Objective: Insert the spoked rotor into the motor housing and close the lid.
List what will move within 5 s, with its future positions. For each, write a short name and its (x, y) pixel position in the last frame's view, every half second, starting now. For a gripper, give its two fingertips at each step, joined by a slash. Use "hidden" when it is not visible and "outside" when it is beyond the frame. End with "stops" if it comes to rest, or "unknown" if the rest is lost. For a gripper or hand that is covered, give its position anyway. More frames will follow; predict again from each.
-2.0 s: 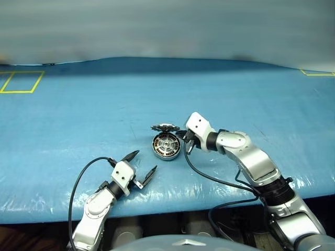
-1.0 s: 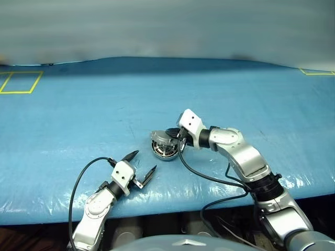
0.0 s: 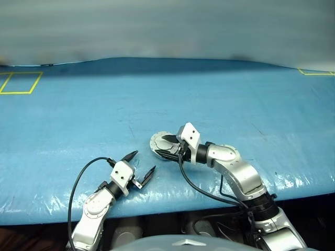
left gripper: (138, 151)/(155, 166) (138, 151)/(155, 166) (138, 151)/(155, 166) (138, 151)/(155, 166) (138, 151)/(155, 166) (136, 150)/(153, 164) (153, 139)/(156, 144) (156, 139)/(157, 141) (157, 140)/(158, 142) stops
right gripper: (161, 137)/(155, 151) (166, 134)/(156, 150) (167, 134)/(156, 149) (168, 134)/(159, 149) (168, 134)/(160, 150) (167, 134)/(159, 150) (167, 134)/(160, 150) (169, 134)/(161, 150) (175, 130)/(163, 144) (180, 131)/(170, 136) (178, 146)/(175, 141)

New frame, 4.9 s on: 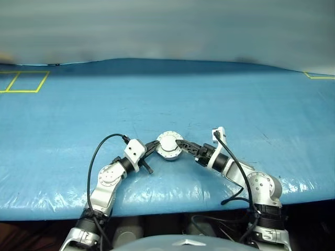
round grey motor housing: (170, 146) (170, 146) (170, 146) (170, 145) (170, 145) (170, 145) (170, 145) (171, 145) (168, 140) (164, 134) (161, 130)
round grey housing lid: (170, 144) (170, 144) (170, 144) (170, 143) (170, 143) (170, 143) (170, 143) (171, 142) (168, 138) (164, 132) (161, 129)
left gripper: (159, 140)/(160, 142) (159, 140)/(160, 142) (159, 141)/(160, 142) (159, 141)/(160, 142) (159, 141)/(160, 143) (159, 141)/(160, 143) (159, 141)/(160, 143) (158, 140)/(159, 141) (160, 139)/(163, 137) (162, 138)/(167, 133) (162, 138)/(167, 127)
right gripper: (178, 146)/(175, 141) (178, 147)/(175, 142) (178, 149)/(175, 143) (178, 148)/(176, 141) (178, 147)/(174, 140) (179, 147)/(177, 135) (179, 147)/(178, 138) (179, 146)/(178, 139) (178, 142)/(177, 134) (175, 137)/(174, 128) (173, 134)/(171, 125)

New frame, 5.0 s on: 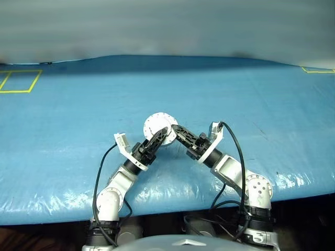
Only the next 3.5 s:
round grey motor housing: (161, 130) (150, 129) (140, 127) (125, 118) stops
round grey housing lid: (161, 129) (150, 127) (139, 125) (125, 116) stops
left gripper: (162, 138)/(167, 127) (152, 135)/(156, 123) (142, 132)/(144, 120) (128, 122)/(127, 109) (111, 120)/(108, 103) (106, 117)/(106, 103) (149, 114)/(167, 128) (151, 124)/(168, 139)
right gripper: (173, 134)/(171, 125) (175, 130)/(173, 122) (178, 126)/(176, 119) (181, 123)/(179, 117) (181, 124)/(179, 118) (186, 124)/(182, 120) (213, 119)/(196, 126) (211, 122)/(194, 131)

